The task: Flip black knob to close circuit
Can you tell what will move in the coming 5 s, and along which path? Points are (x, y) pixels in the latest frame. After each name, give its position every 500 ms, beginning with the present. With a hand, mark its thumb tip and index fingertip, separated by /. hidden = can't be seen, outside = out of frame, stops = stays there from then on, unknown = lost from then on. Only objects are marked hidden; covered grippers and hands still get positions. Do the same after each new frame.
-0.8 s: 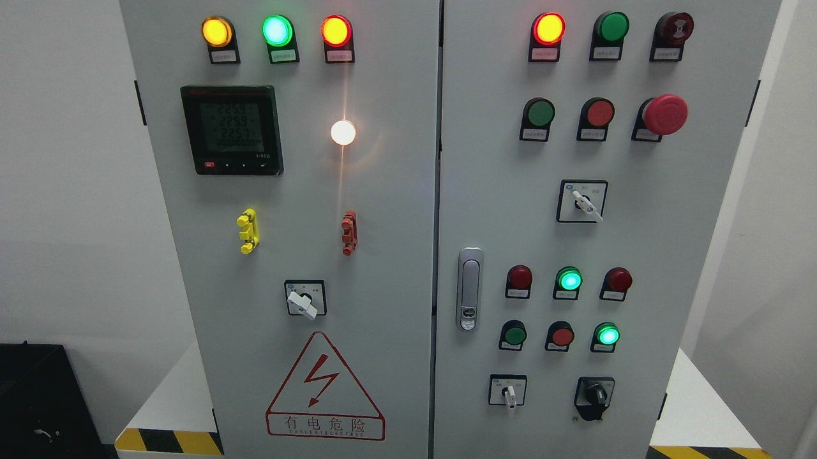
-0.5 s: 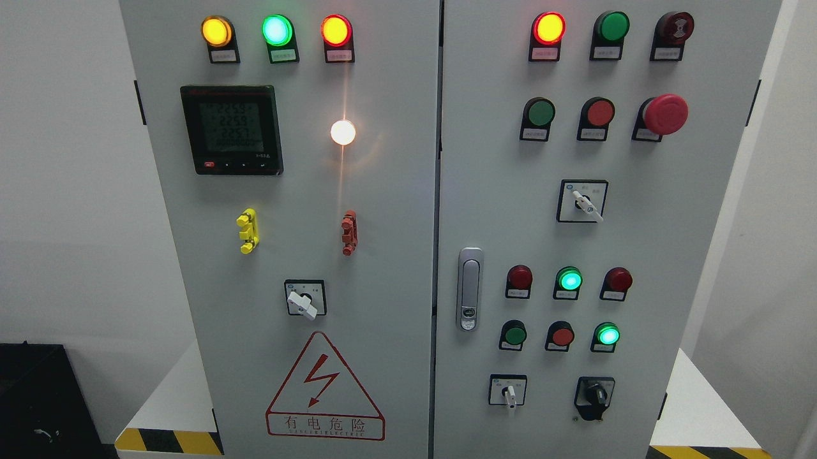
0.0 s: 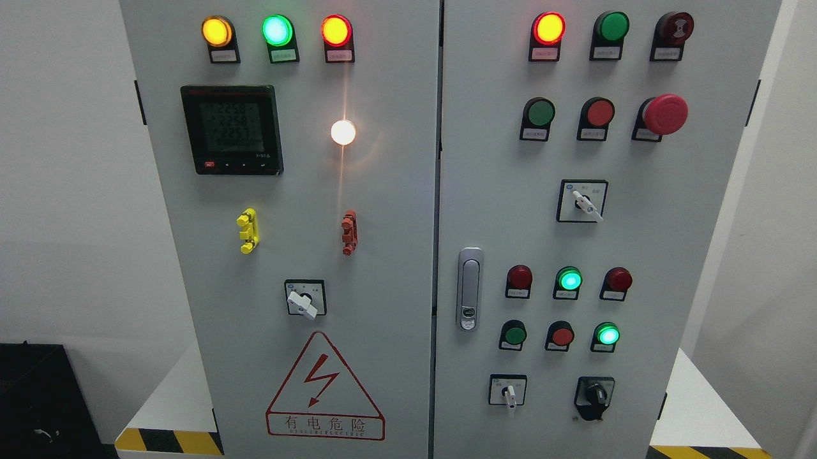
right robot hand: outside outside outside outside outside outside outside (560, 442)/(618, 433) (571, 426)/(629, 420) (579, 416)/(636, 411) (581, 413)/(639, 409)

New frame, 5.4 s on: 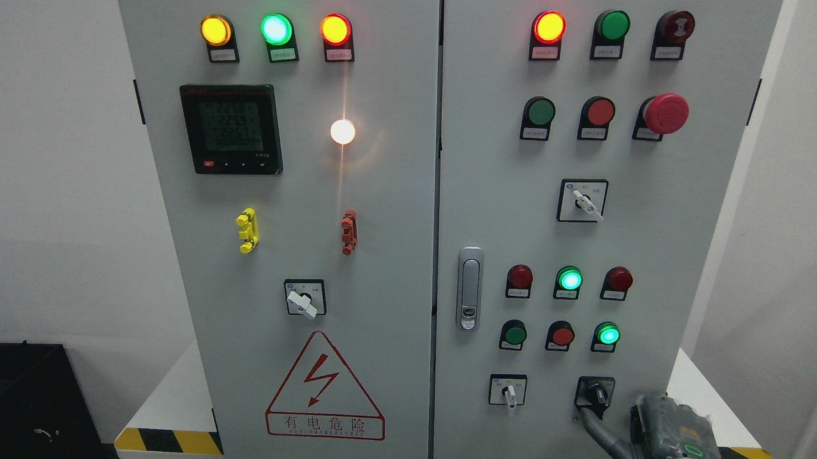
right robot hand: (583, 411)/(641, 407) (583, 411)/(641, 407) (583, 411)/(641, 407) (590, 413)/(647, 408) (596, 414)/(654, 408) (601, 414)/(660, 406) (603, 414)/(663, 405) (598, 411)/(657, 405) (589, 409)/(647, 404) (591, 415)/(649, 412) (589, 429)/(650, 432)

